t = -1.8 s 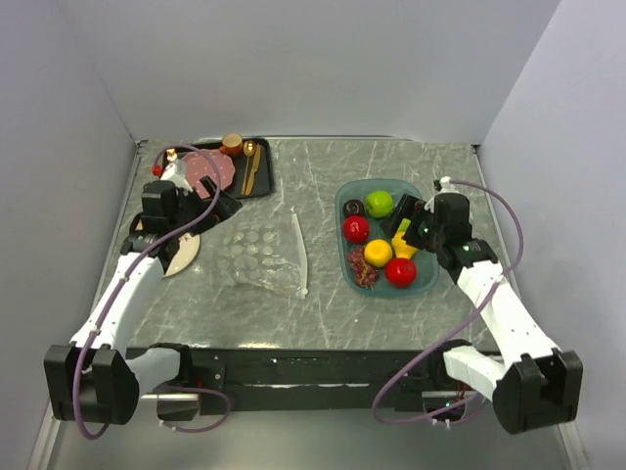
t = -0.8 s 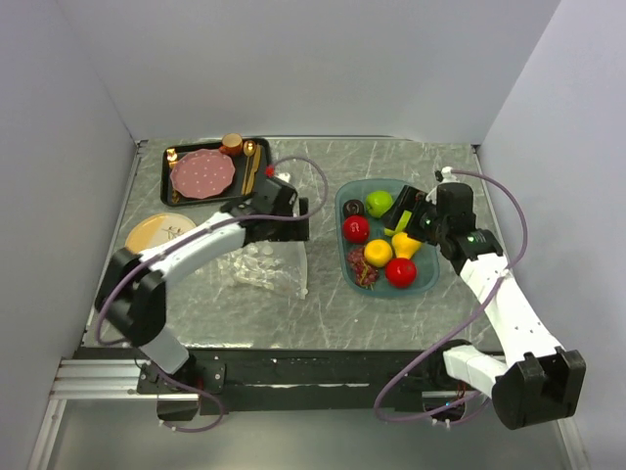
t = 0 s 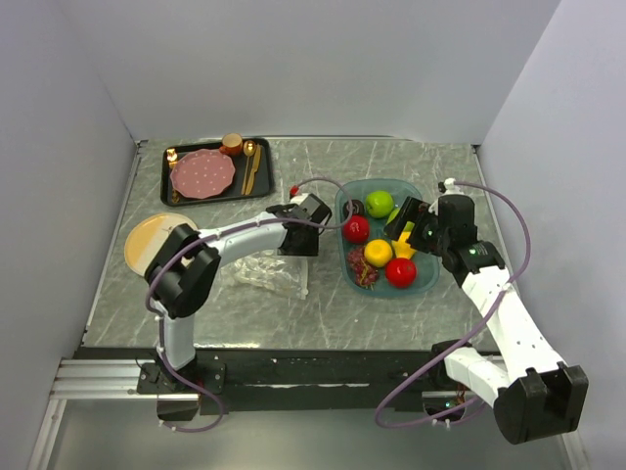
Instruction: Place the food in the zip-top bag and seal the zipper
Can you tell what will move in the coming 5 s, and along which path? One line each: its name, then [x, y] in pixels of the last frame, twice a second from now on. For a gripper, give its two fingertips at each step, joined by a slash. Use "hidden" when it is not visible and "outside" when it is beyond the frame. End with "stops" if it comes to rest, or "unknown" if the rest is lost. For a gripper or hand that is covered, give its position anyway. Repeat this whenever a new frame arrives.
robot's left gripper: [290, 253]/[309, 254] [301, 250]/[308, 250] [306, 248]/[306, 248] [303, 239]/[303, 239] stops
robot's right gripper: [387, 228]/[415, 238] [386, 234]/[414, 244] [386, 238]/[414, 249] [376, 236]/[401, 246] [369, 241]/[392, 249] [365, 254]/[392, 258] [367, 251]/[384, 255] [363, 247]/[381, 253] [366, 246]/[388, 252] [361, 247]/[382, 252] [329, 234]/[333, 236]

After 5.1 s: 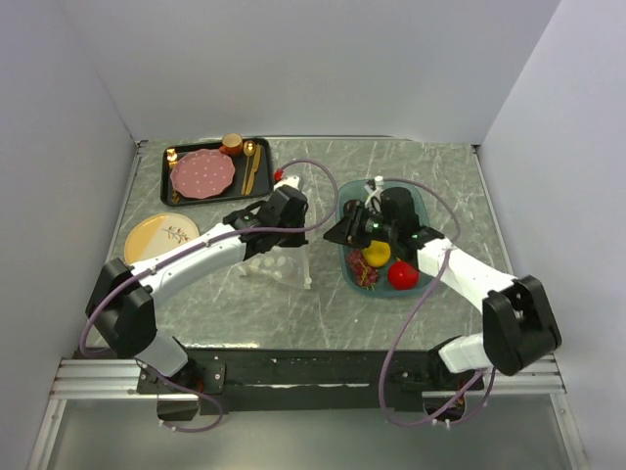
clear zip-top bag: [275, 245] [274, 245] [270, 247] [268, 248] [269, 242] [265, 238] [262, 240] stops
round yellow-orange fruit: [376, 253] [375, 253] [375, 253] [375, 254] [375, 254] [376, 253] [376, 253] [376, 253] [375, 252] [370, 242] [324, 234]
robot's left gripper: [303, 237]/[303, 237] [304, 237]/[304, 237] [300, 240]/[300, 240] [295, 240]/[295, 240] [297, 231]/[297, 231] [277, 219]/[277, 219] [282, 232]/[282, 232] [288, 230]/[288, 230] stops
robot's right gripper: [324, 236]/[328, 238] [304, 226]/[307, 228] [298, 233]/[302, 235] [295, 237]/[299, 239] [293, 241]/[297, 243] [306, 254]/[312, 256] [308, 239]/[321, 242] [365, 228]/[390, 237] [364, 248]/[387, 255] [366, 234]/[388, 241] [316, 229]/[333, 236]

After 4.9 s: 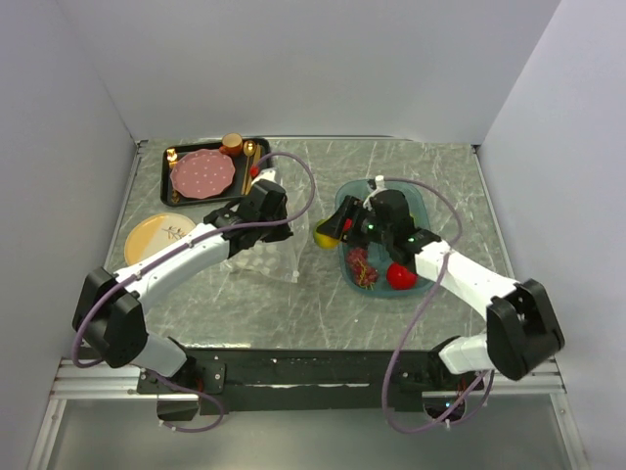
clear zip-top bag: [265, 243] [267, 244] [271, 247] [274, 242] [275, 242] stops
round yellow-orange fruit: [327, 234] [310, 231] [298, 235] [262, 243] [254, 248] stops
dark red apple: [355, 229] [355, 229] [355, 229] [355, 229] [355, 229] [357, 229] [356, 225] [340, 219] [319, 227] [288, 240] [277, 243]
robot's right gripper: [320, 229]/[337, 236] [302, 224]/[317, 232] [292, 229]/[308, 237] [302, 231]/[324, 237] [349, 228]/[376, 237] [346, 230]/[370, 237] [349, 226]/[368, 232] [344, 221]/[363, 227] [307, 232]/[325, 236] [298, 236]/[319, 240] [334, 220]/[361, 227]

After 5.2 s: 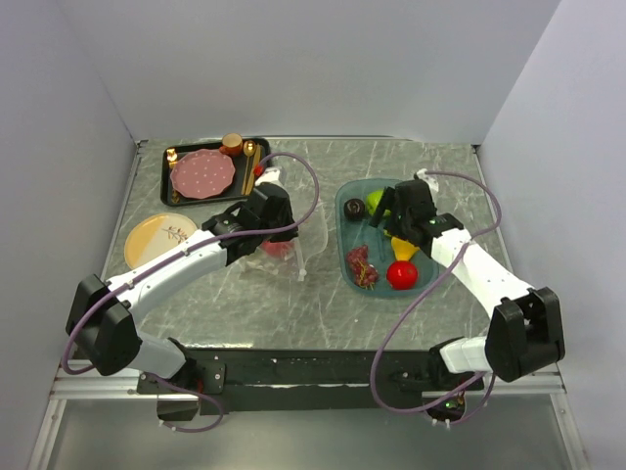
yellow pear: [405, 247] [404, 246] [403, 244] [402, 241] [400, 240] [399, 241] [396, 241] [393, 238] [368, 226] [314, 236] [305, 231]
robot's right gripper: [374, 221]/[402, 232] [393, 242]/[421, 254] [393, 235]/[416, 244] [388, 235]/[412, 245] [385, 240]/[411, 250] [389, 231]/[416, 240] [386, 229]/[411, 237] [386, 229]/[410, 237] [352, 212]/[373, 222] [301, 220]/[319, 231] [292, 216]/[313, 228]

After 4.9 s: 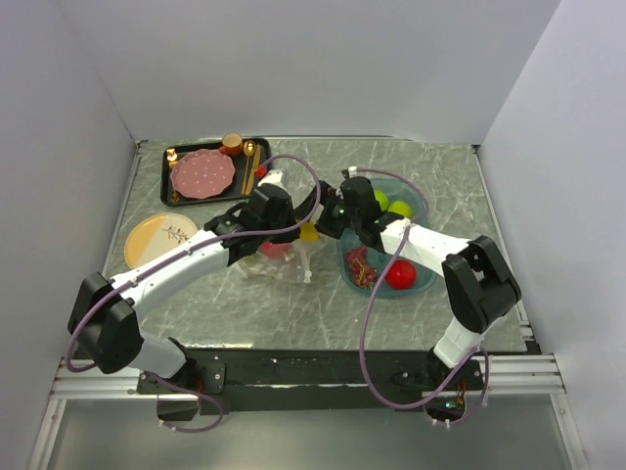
clear zip-top bag: [278, 246] [280, 243] [281, 235] [280, 240] [280, 241] [280, 241] [278, 241] [278, 241] [281, 239] [279, 232] [277, 233]
dark red apple: [275, 246] [273, 246] [277, 239] [272, 240] [272, 241] [272, 241] [271, 240] [271, 241] [274, 241] [266, 238] [262, 246]
yellow pear: [306, 229] [301, 246] [303, 232] [295, 242] [295, 244] [295, 244] [294, 246] [293, 248] [294, 247] [290, 235] [277, 233]
bright red tomato: [400, 274] [400, 274] [400, 274] [399, 274] [396, 269] [368, 246] [313, 234] [302, 234] [295, 239] [263, 244] [260, 252]
robot's left gripper: [300, 230]/[300, 230] [296, 225]/[296, 225] [288, 216]/[288, 216] [291, 219]/[291, 219] [292, 220]/[292, 220] [292, 220]/[292, 220] [295, 221]/[295, 221] [295, 221]/[295, 221] [292, 216]/[292, 216] [265, 196]/[265, 196] [274, 211]/[274, 211]
robot's right gripper: [291, 215]/[311, 227] [321, 209]/[346, 220] [381, 238]/[411, 250] [383, 263]/[414, 273] [384, 270]/[410, 278] [357, 230]/[380, 240] [293, 230]/[312, 238] [282, 237]/[306, 244] [288, 229]/[312, 234] [322, 209]/[345, 215] [352, 248]/[381, 253]

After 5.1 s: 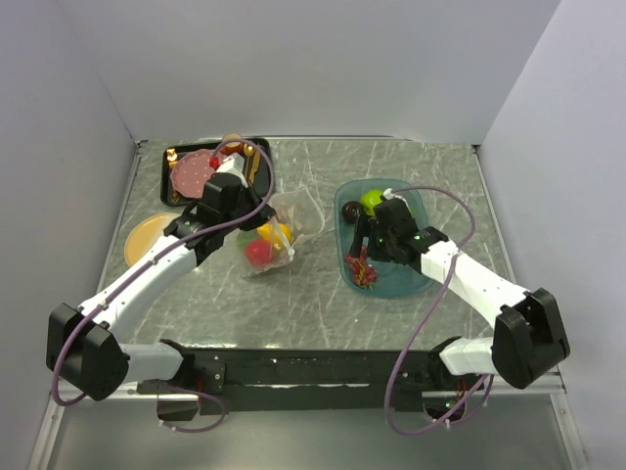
bunch of red grapes: [360, 266] [360, 268] [361, 259] [346, 226] [305, 217] [285, 241] stops
robot's right gripper: [352, 251]/[381, 255] [351, 266]/[375, 268] [359, 260]/[369, 261] [341, 218]/[348, 220] [296, 219]/[303, 220] [285, 214]/[307, 215] [356, 198]/[381, 205] [344, 194]/[367, 201] [344, 200]/[363, 207] [343, 205]/[362, 211] [343, 206]/[361, 212]

